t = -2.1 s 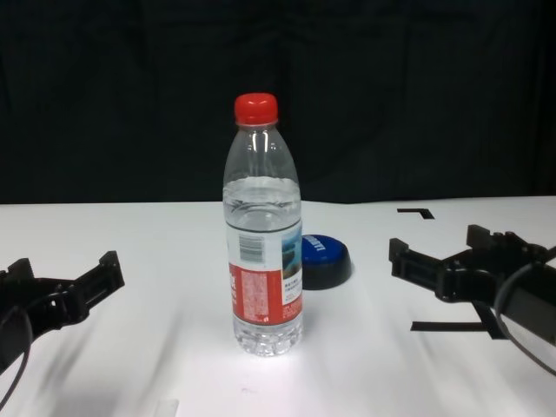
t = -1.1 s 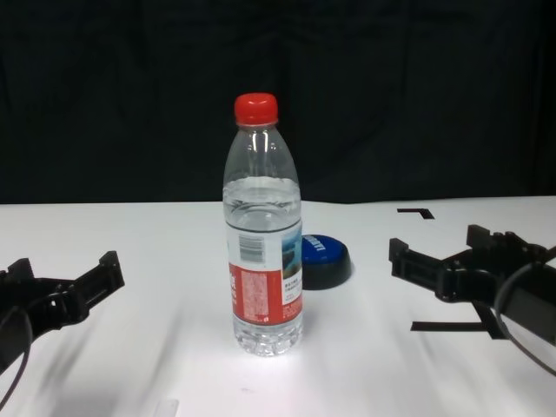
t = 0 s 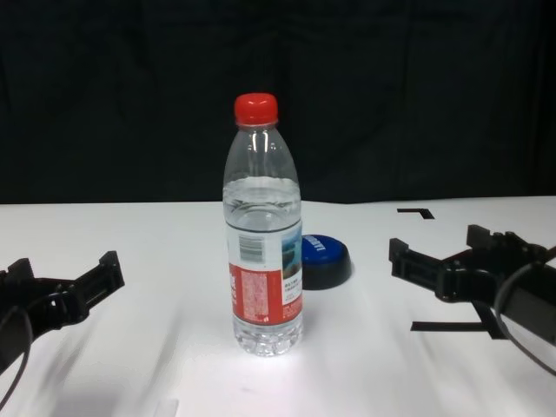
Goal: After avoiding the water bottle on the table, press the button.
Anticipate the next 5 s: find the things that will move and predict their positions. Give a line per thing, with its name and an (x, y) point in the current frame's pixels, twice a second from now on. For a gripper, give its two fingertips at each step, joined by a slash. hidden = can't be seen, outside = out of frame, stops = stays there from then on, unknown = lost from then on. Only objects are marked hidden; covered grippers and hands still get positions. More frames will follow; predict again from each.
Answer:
robot's left gripper: outside/(83, 257) outside/(83, 249) outside/(75, 236) outside/(62, 235) outside/(76, 249) (26, 227)/(117, 259) (63, 227)/(150, 260) (90, 227)/(174, 260) (109, 225)/(191, 257) (125, 221)/(204, 253) (135, 217)/(214, 248)

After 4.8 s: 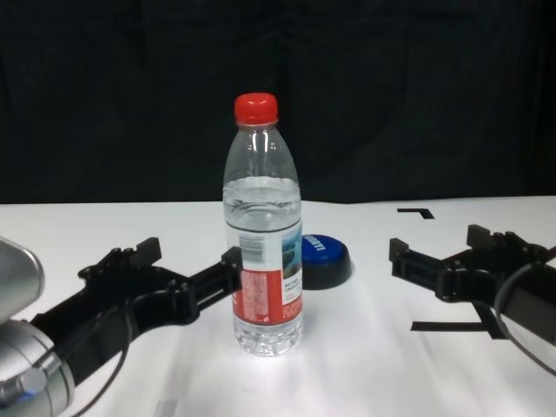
robot's left gripper: (131, 219)/(210, 250) (142, 215)/(220, 246) (153, 213)/(231, 245) (164, 213)/(241, 245) (172, 210)/(248, 242) (180, 209)/(255, 242) (187, 209)/(261, 241) (189, 206)/(263, 238) (184, 205)/(258, 237) (166, 204)/(241, 236) (137, 205)/(215, 236)

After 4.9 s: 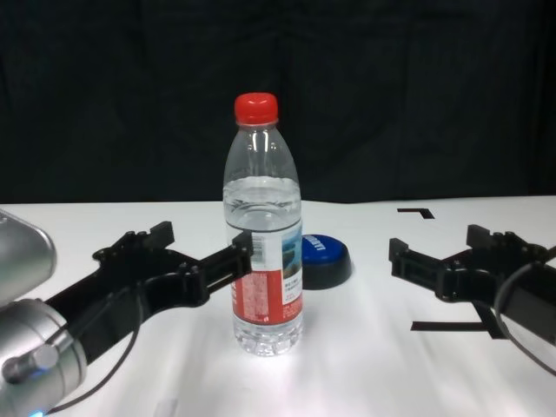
robot's left gripper: (144, 205)/(221, 236) (109, 207)/(189, 237) (77, 209)/(161, 237) (44, 215)/(132, 242) (19, 218)/(111, 244) outside/(93, 247) outside/(86, 254) outside/(91, 257) (11, 223)/(104, 248) (31, 212)/(120, 236) (47, 203)/(133, 227)

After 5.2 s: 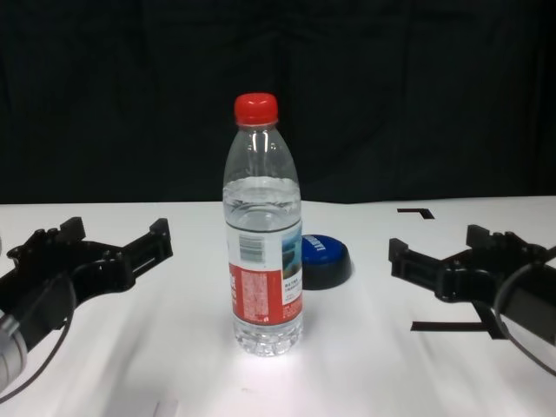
robot's left gripper: (51, 199)/(136, 223) (59, 192)/(142, 216) (66, 189)/(147, 213) (69, 187)/(148, 210) (70, 188)/(149, 210) (75, 184)/(152, 206) (82, 180)/(157, 202) (88, 178)/(162, 201) (88, 174)/(161, 197) (86, 171)/(158, 194) (90, 168)/(161, 192)

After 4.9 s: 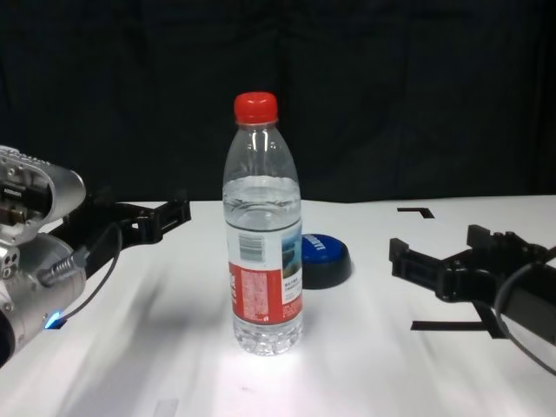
robot's left gripper: (89, 168)/(160, 192) (100, 167)/(169, 191) (112, 166)/(180, 191) (121, 164)/(187, 189) (130, 161)/(195, 186) (141, 160)/(205, 185) (149, 159)/(211, 183) (146, 156)/(208, 181) (135, 155)/(199, 180) (122, 155)/(186, 179) (108, 154)/(174, 178)

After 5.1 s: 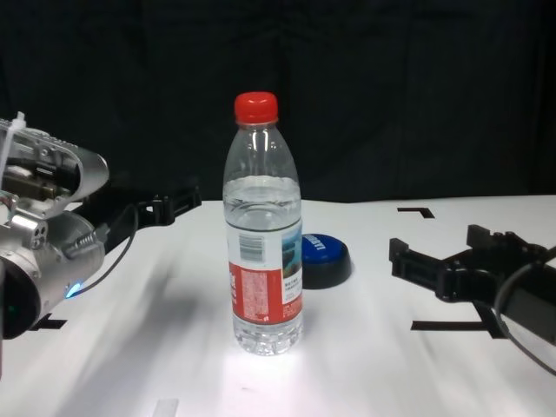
robot's left gripper: (105, 155)/(171, 178) (88, 155)/(157, 179) (73, 157)/(144, 181) (59, 164)/(133, 188) (53, 172)/(129, 196) (50, 180)/(127, 204) (46, 187)/(125, 211) (39, 192)/(120, 216) (29, 195)/(112, 219) (22, 201)/(107, 225) (18, 209)/(104, 233)

